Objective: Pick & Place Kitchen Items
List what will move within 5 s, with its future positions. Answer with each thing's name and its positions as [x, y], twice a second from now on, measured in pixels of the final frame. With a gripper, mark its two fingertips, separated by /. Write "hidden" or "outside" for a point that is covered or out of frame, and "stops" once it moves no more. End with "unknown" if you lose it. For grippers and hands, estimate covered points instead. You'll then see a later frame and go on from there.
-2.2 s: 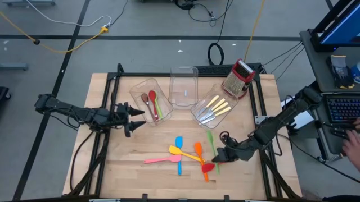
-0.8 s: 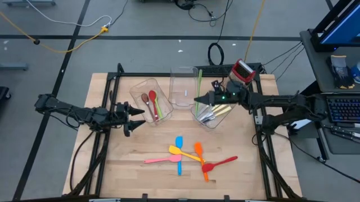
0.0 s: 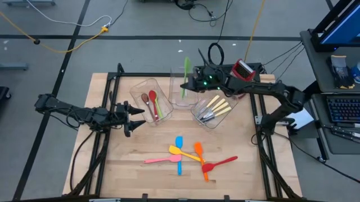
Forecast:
green silicone spatula: [186, 76] [186, 76] [185, 76] [183, 76] [182, 76] [183, 79] [183, 79] [182, 82] [180, 86] [179, 91] [179, 91]
robot's right gripper: [181, 86]/[181, 86] [182, 85]/[182, 86] [186, 85]/[187, 85] [185, 83]/[186, 83] [180, 85]/[182, 85] [182, 90]/[183, 90] [181, 90]/[182, 89] [180, 91]/[182, 91] [178, 93]/[180, 93] [176, 92]/[179, 92] [174, 86]/[176, 86]

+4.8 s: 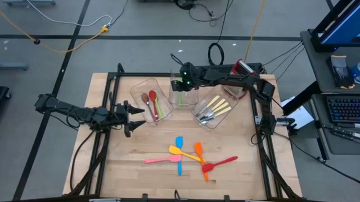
robot's right gripper: [175, 89]/[177, 89] [174, 85]/[175, 85] [180, 95]/[180, 95] [195, 122]/[195, 122] [214, 141]/[214, 141] [228, 151]/[228, 151] [227, 158]/[227, 158] [224, 163]/[224, 161] [223, 171]/[219, 164] [221, 170]/[217, 163] [218, 170]/[214, 163]

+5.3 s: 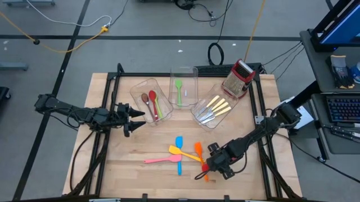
red silicone spatula: [218, 164] [218, 164] [220, 165] [217, 164] [208, 162] [197, 142] [191, 117] [188, 97] [186, 77] stops
robot's right gripper: [218, 170]/[214, 162] [216, 165]/[215, 164] [218, 165]/[217, 165] [215, 166]/[215, 165] [206, 167]/[205, 166] [194, 145]/[194, 144] [185, 101]/[185, 100] [189, 74]/[190, 73] [186, 71]/[186, 70] [180, 67]/[181, 66] [185, 73]/[185, 73]

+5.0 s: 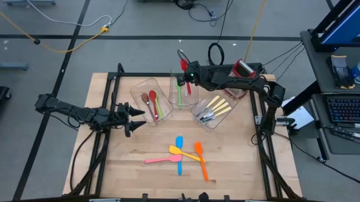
red silicone spatula: [186, 76] [186, 80] [185, 84] [185, 87] stops
robot's left gripper: [145, 113]/[146, 122] [145, 113]/[146, 122] [145, 112]/[146, 122] [145, 113]/[146, 122] [145, 113]/[146, 123] [145, 113]/[146, 123] [145, 114]/[146, 123] [146, 114]/[145, 124] [153, 120]/[153, 131] [159, 127]/[159, 139] [166, 141]/[165, 154]
robot's right gripper: [185, 73]/[185, 73] [183, 80]/[184, 80] [183, 84]/[184, 83] [184, 86]/[185, 86] [182, 85]/[184, 84] [178, 84]/[178, 84] [176, 85]/[176, 85] [195, 93]/[195, 93] [216, 97]/[216, 97] [226, 103]/[226, 103] [232, 104]/[232, 104]

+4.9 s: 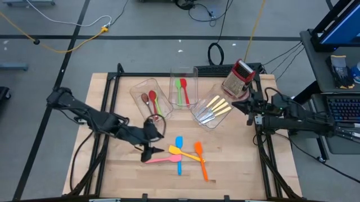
robot's left gripper: [165, 137]/[164, 150] [163, 149]/[164, 161] [163, 150]/[165, 162] [161, 158]/[160, 170] [163, 160]/[163, 172] [165, 156]/[166, 169] [167, 157]/[167, 169] [169, 156]/[168, 168] [167, 155]/[169, 167] [166, 161]/[167, 165] [165, 163]/[165, 163]
robot's right gripper: [231, 103]/[231, 103] [237, 105]/[237, 105] [238, 105]/[238, 105] [238, 105]/[238, 105] [238, 105]/[238, 105] [238, 105]/[238, 105] [238, 106]/[238, 106] stops

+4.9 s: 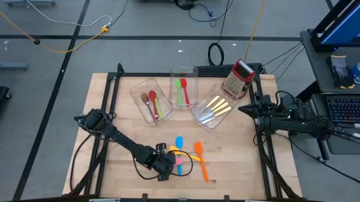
pink silicone spatula: [166, 162] [162, 162] [177, 157] [189, 129] [190, 101] [183, 83] [179, 70] [180, 76] [181, 82] [181, 86] [182, 88]
robot's left gripper: [165, 163]/[165, 164] [164, 163]/[164, 163] [179, 161]/[179, 161] [196, 126]/[196, 126] [191, 80]/[191, 80] [179, 65]/[179, 64] [179, 67]/[180, 67] [186, 70]/[186, 70] [182, 72]/[183, 72] [182, 78]/[183, 78] [185, 81]/[185, 81]

